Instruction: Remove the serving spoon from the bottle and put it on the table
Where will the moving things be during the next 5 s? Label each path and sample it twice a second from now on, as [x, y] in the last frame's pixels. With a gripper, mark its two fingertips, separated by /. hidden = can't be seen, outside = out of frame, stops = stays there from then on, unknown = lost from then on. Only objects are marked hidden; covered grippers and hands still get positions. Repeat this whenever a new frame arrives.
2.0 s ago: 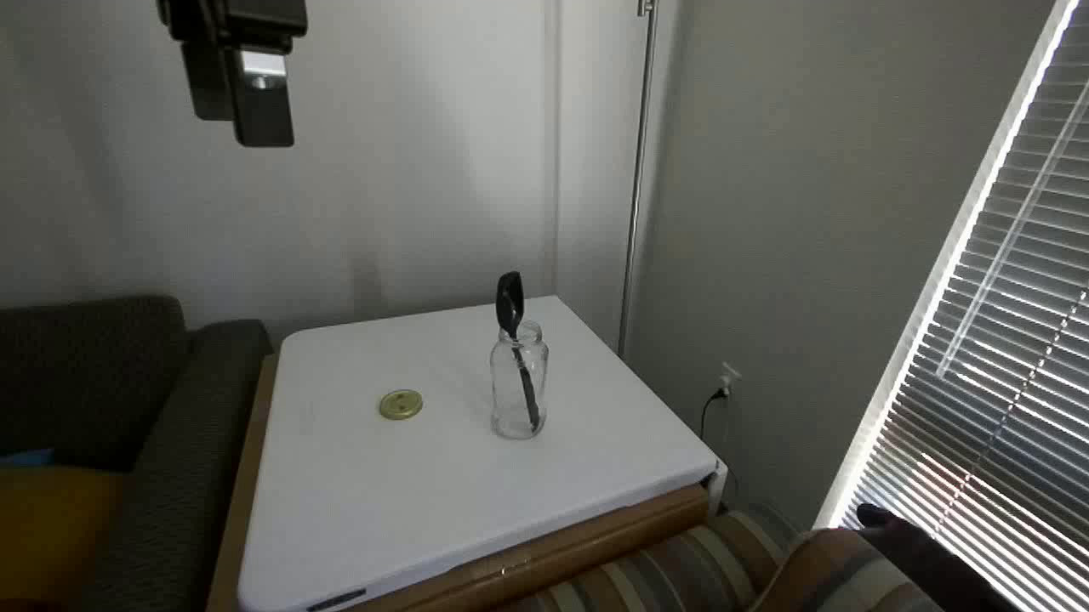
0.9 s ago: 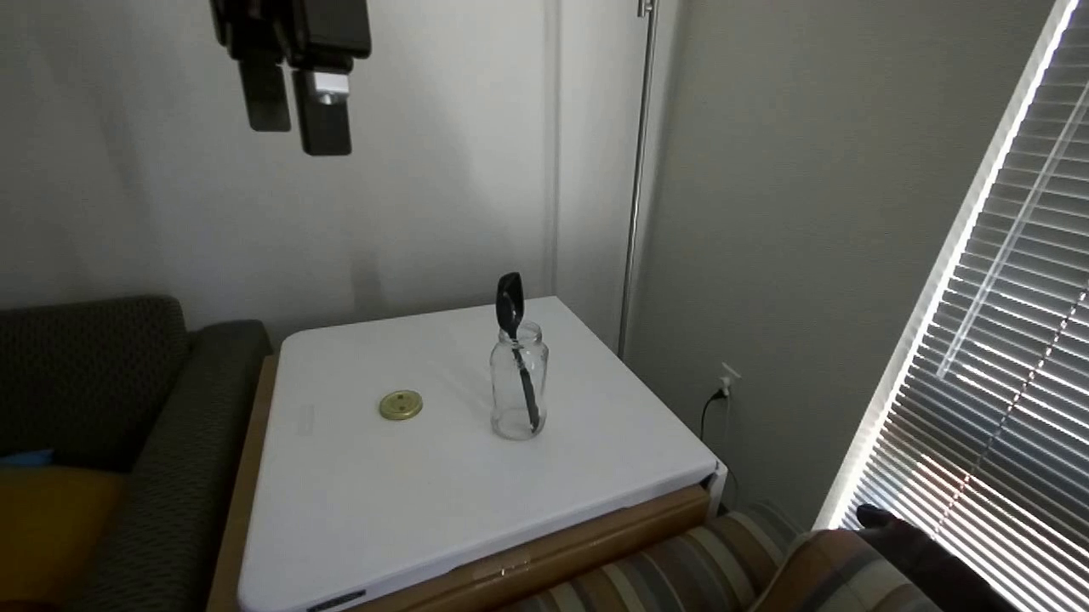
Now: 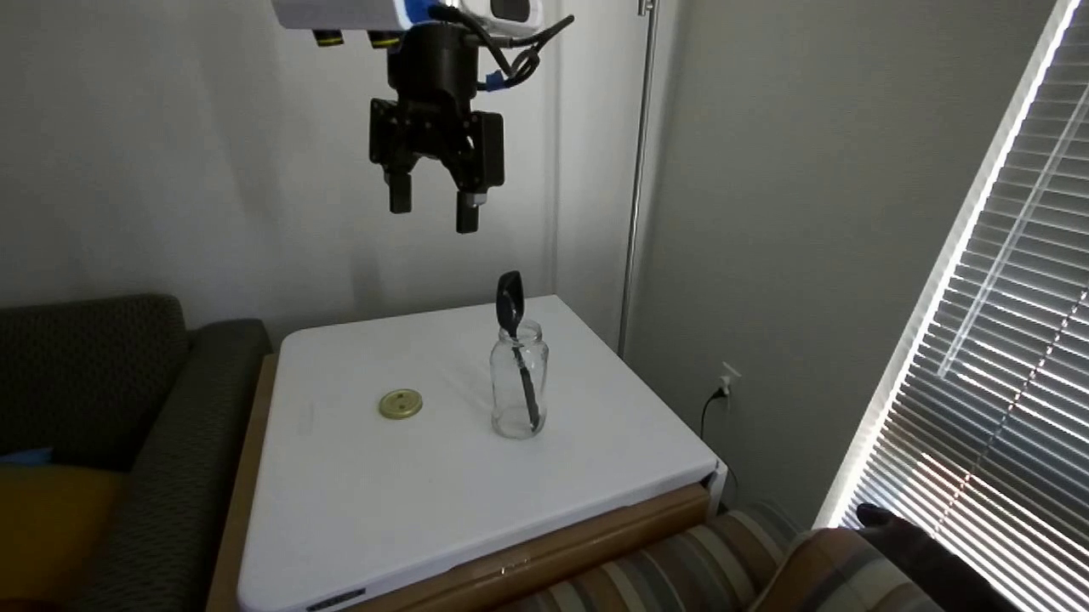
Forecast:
black serving spoon: [517, 348] [517, 348] [517, 348] [517, 348] [517, 348] [531, 346] [559, 334] [573, 313] [583, 290] [587, 255] [583, 193]
clear glass jar: [519, 381] [519, 381] [519, 381] [519, 381] [519, 381] [536, 385] [576, 400] [591, 404] [596, 402] stops
gripper: [464, 232]/[403, 214] [493, 275]/[437, 256] [519, 285]/[468, 266] [526, 290]/[479, 273] [523, 292]/[493, 280] [512, 284]/[506, 282] [531, 268]/[529, 267] [543, 246]/[542, 245] [572, 219]/[571, 218] [591, 197]/[590, 195] [596, 131]/[594, 129]

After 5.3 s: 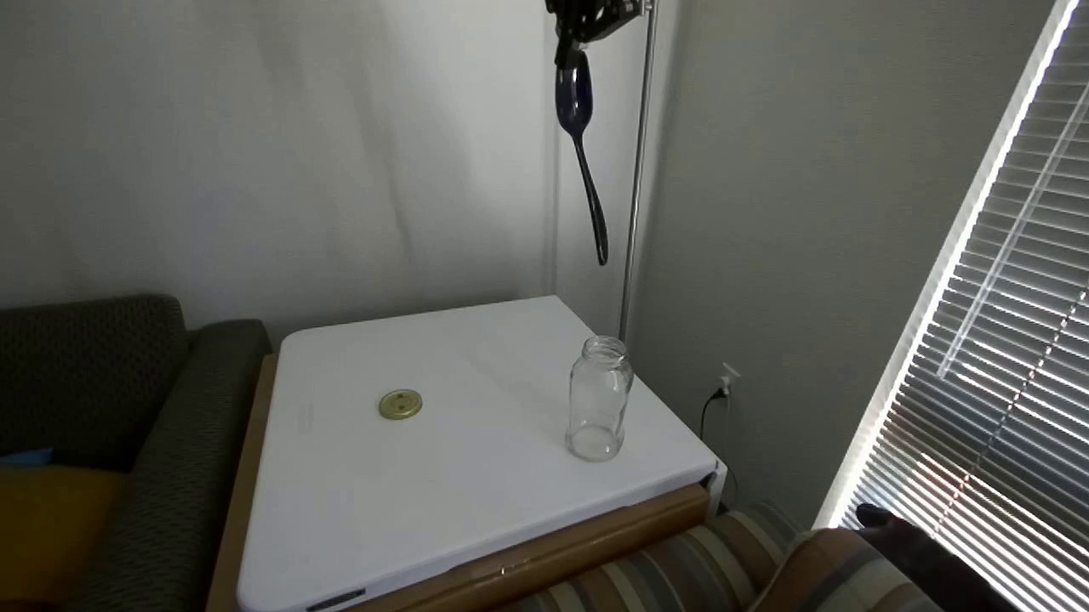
black serving spoon: [580, 151] [512, 194] [515, 241] [507, 264] [487, 290] [460, 324] [442, 351] [441, 371] [460, 403] [487, 430] [490, 430]
gripper: [569, 68]/[567, 66] [482, 115]/[480, 114] [466, 192]/[463, 192] [459, 215]/[457, 215] [447, 235]/[445, 235] [420, 274]/[419, 273] [404, 306]/[402, 306] [404, 330]/[402, 330] [398, 348]/[393, 348] [379, 356]/[368, 355] [365, 344]/[338, 333]

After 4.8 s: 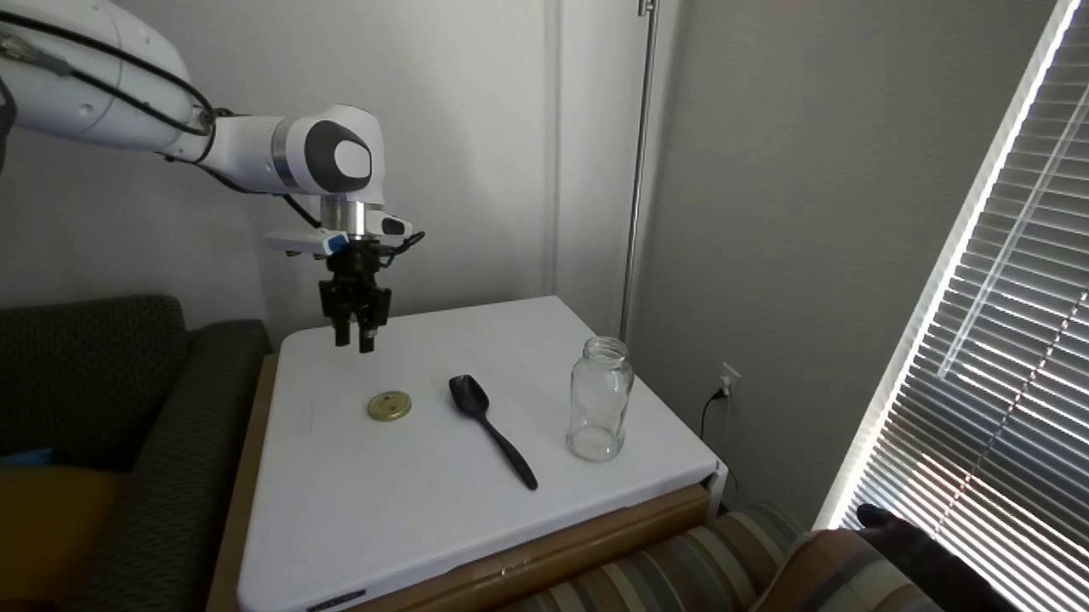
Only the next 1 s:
gripper: [367, 350]/[346, 344] [407, 294]/[375, 280] [446, 179]/[406, 163]

